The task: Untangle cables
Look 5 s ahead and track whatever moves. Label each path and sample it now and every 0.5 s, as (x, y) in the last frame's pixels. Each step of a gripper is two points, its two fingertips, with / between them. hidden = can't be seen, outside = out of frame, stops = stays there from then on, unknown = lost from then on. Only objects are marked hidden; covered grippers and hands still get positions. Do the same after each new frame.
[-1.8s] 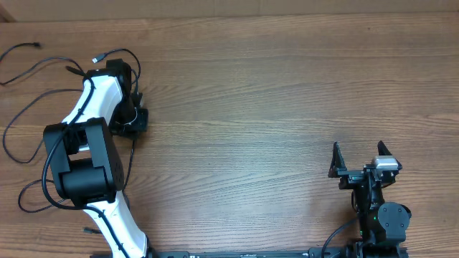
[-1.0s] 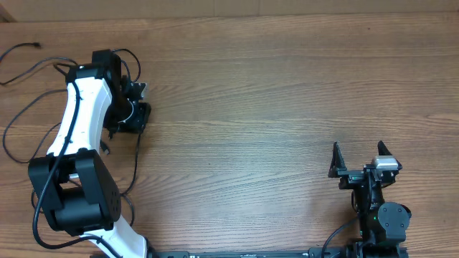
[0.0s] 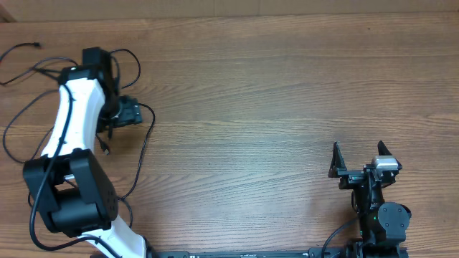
black cable with silver plug: (97, 186) (97, 186) (97, 186) (97, 185) (93, 184) (74, 181) (58, 181) stops
robot's left gripper: (108, 130)/(137, 123) (37, 172)/(63, 146) (13, 212)/(32, 180) (37, 212)/(50, 191) (44, 204)/(46, 201) (5, 201)/(5, 201) outside outside/(15, 124) (91, 100)/(115, 92) (128, 117)/(152, 120) (129, 126)/(145, 129)

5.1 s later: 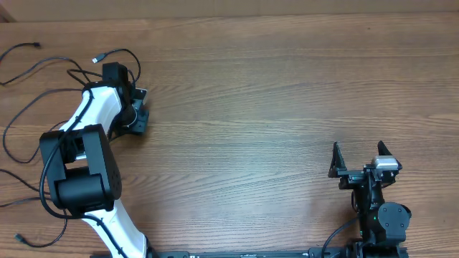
black cable with silver plug: (58, 181) (60, 183) (60, 185) (59, 189) (59, 192) (61, 194) stops
robot's left gripper: (130, 130)/(143, 131) (135, 140)/(135, 140) (136, 149)/(136, 149) (134, 145)/(134, 145) (130, 154)/(135, 152) (121, 158)/(134, 147) (117, 135)/(131, 120) (116, 112)/(117, 112) (116, 113)/(116, 113) (121, 123)/(121, 123) (123, 134)/(123, 134)

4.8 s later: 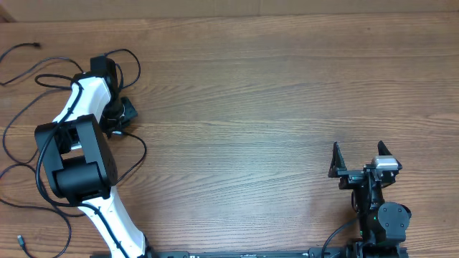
robot's left gripper: (123, 128)/(123, 128) (125, 151)/(125, 151) (126, 162)/(126, 162) (117, 139)/(117, 139) (91, 154)/(124, 127) (35, 181)/(54, 142) (35, 198)/(51, 165) (35, 216)/(51, 184) (45, 209)/(55, 180) (47, 196)/(49, 190) (36, 197)/(36, 197)

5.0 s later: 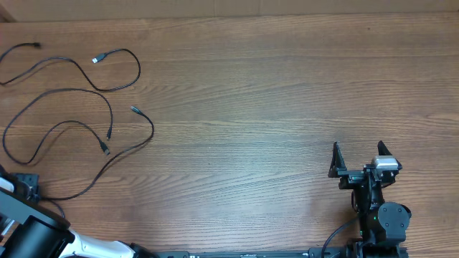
robot's left gripper: (36, 197)/(36, 197) (26, 210)/(32, 179) (24, 165)/(25, 132) (120, 130)/(132, 103) (135, 147)/(160, 130) (152, 204)/(181, 193) (149, 202)/(178, 191) (173, 156)/(201, 168) (166, 158)/(199, 179) (153, 161)/(190, 179) (134, 144)/(175, 155)

